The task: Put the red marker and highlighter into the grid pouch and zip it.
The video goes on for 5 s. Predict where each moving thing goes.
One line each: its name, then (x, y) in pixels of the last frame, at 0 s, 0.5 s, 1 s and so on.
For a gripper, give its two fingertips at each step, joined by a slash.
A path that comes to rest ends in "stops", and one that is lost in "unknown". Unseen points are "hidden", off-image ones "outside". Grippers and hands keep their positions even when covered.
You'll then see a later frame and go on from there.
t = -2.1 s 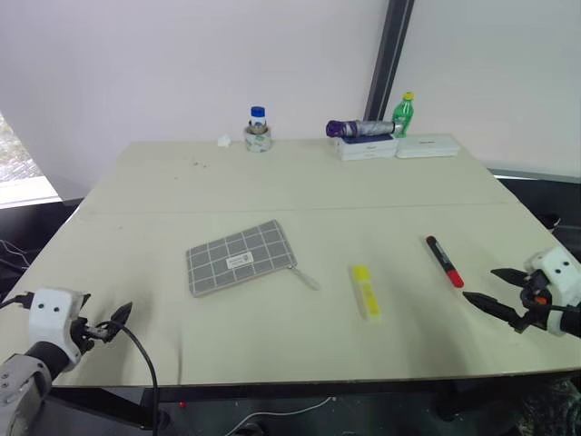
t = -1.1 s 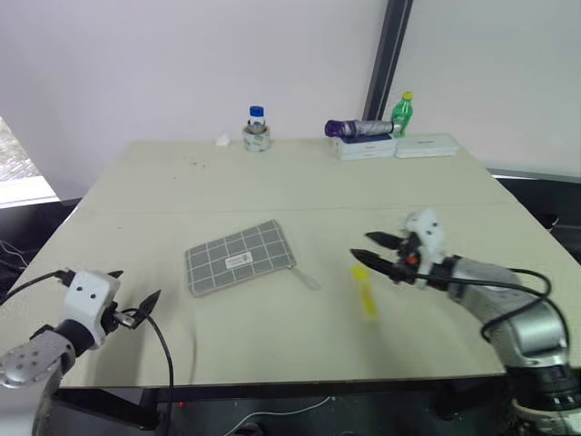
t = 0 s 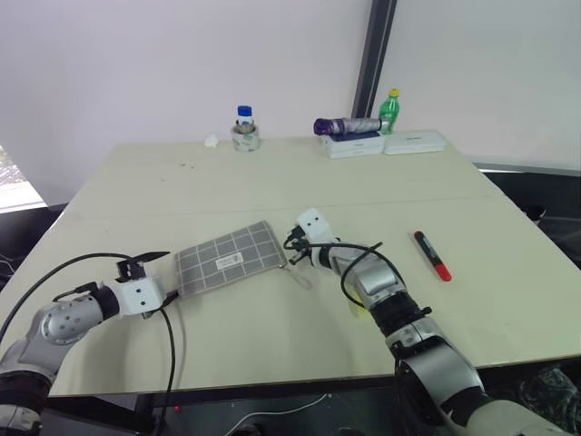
gray grid zipper pouch: (230, 259) (224, 260) (216, 263) (228, 256) (259, 238) (271, 236) (279, 237) (286, 237) (290, 237) (284, 233) (291, 236)
left gripper: (171, 252)/(182, 290) (175, 252)/(182, 292) (188, 265)/(190, 291) (205, 275)/(206, 281) (229, 255)/(236, 259) (243, 254)/(251, 257) (251, 253)/(257, 256) (258, 252)/(263, 255) (263, 251)/(267, 253) (261, 248)/(266, 251) (269, 254)/(273, 256)
right gripper: (294, 231)/(288, 238) (277, 237)/(271, 245) (271, 239)/(265, 249) (291, 231)/(280, 245) (343, 212)/(318, 234) (330, 220)/(305, 240) (307, 234)/(289, 248) (283, 254)/(273, 263) (285, 269)/(279, 276) (370, 267)/(356, 288) (370, 276)/(356, 297)

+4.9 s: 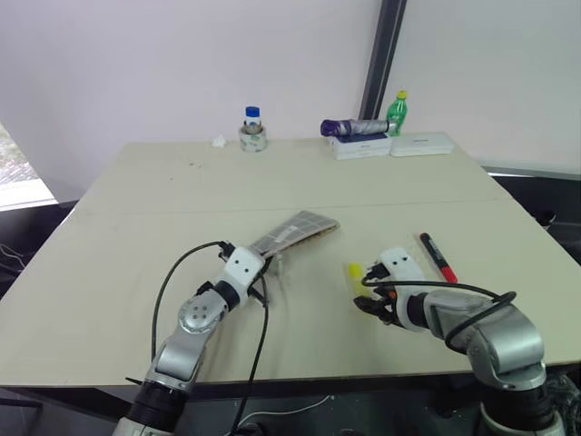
gray grid zipper pouch: (290, 236) (292, 236) (296, 235) (300, 235) (301, 240) (301, 240) (304, 244) (311, 278) (312, 266) (314, 233) (316, 233)
yellow highlighter: (361, 288) (368, 266) (352, 247) (353, 252) (350, 253) (350, 252) (347, 262) (334, 293) (332, 272) hidden hidden
left gripper: (269, 253)/(273, 256) (270, 254)/(274, 257) (273, 254)/(277, 257) (276, 255)/(281, 258) (277, 258)/(281, 261) (277, 258)/(281, 261) (279, 261)/(283, 265) (296, 293)/(294, 302) (288, 279)/(290, 286) (287, 246)/(292, 249) (289, 246)/(294, 248)
right gripper: (369, 277)/(353, 301) (375, 273)/(369, 281) (365, 260)/(359, 265) (365, 264)/(358, 270) (363, 267)/(356, 272) (363, 265)/(357, 271) (360, 273)/(353, 279) (350, 294)/(345, 305) (369, 253)/(354, 288) (443, 242)/(428, 267) (446, 260)/(438, 266)

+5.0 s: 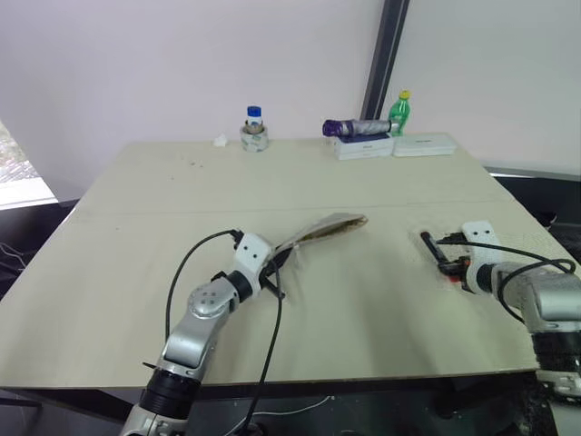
gray grid zipper pouch: (316, 233) (321, 240) (325, 242) (327, 243) (329, 252) (332, 259) (340, 235) (347, 225) (343, 226) (325, 233) (320, 250)
black marker with red cap: (439, 257) (377, 253) (373, 263) (373, 257) (363, 260) (341, 267) (344, 235) hidden hidden hidden hidden
left gripper: (289, 246)/(294, 248) (292, 251)/(298, 253) (296, 256)/(301, 258) (296, 256)/(301, 258) (301, 267)/(306, 272) (308, 273)/(312, 280) (312, 243)/(316, 247) (322, 234)/(325, 238) (317, 234)/(319, 237) (292, 230)/(296, 233) (258, 243)/(271, 254)
right gripper: (446, 260)/(438, 266) (391, 255)/(389, 262) (387, 264)/(384, 271) (387, 259)/(384, 265) (375, 260)/(373, 266) (350, 264)/(348, 272) (362, 227)/(350, 262) (338, 233)/(320, 254) (339, 234)/(332, 241) (398, 204)/(396, 208) (399, 213)/(388, 228)

